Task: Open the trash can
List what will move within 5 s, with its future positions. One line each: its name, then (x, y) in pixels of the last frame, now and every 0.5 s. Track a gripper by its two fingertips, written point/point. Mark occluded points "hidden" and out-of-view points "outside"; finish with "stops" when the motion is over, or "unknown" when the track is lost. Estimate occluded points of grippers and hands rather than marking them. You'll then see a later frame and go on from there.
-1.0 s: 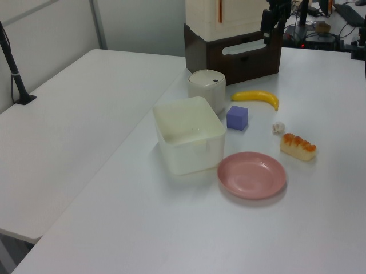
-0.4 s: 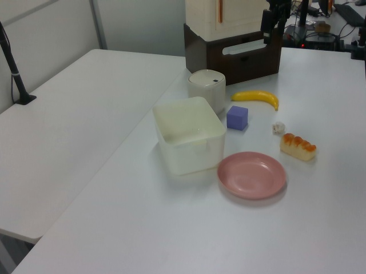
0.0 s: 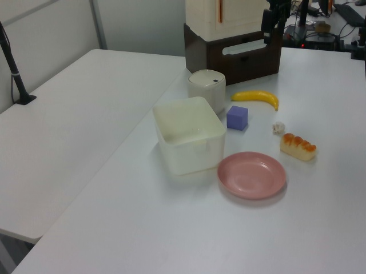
gripper: (279, 35)/(267, 44) (279, 35)/(268, 43) (279, 35)/(268, 43) (279, 35)/(268, 44) (280, 37)/(269, 46) (279, 38)/(268, 47) (271, 48)/(270, 49) (244, 50)/(244, 50) (231, 56)/(231, 56) (221, 67)/(221, 68) (217, 75)/(217, 76)

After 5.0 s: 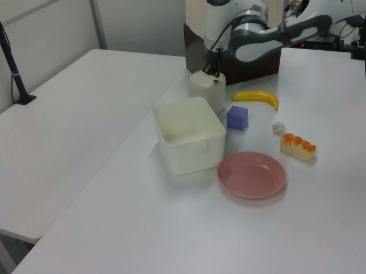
gripper: (217, 76)/(216, 76) (215, 77)/(215, 77) (215, 77)/(215, 78) (215, 78)/(215, 78) (215, 77)/(215, 78) (215, 78)/(215, 78) (215, 71)/(215, 71) (216, 57)/(216, 57) (218, 47)/(217, 47) (246, 41)/(246, 41) (267, 28)/(262, 33)

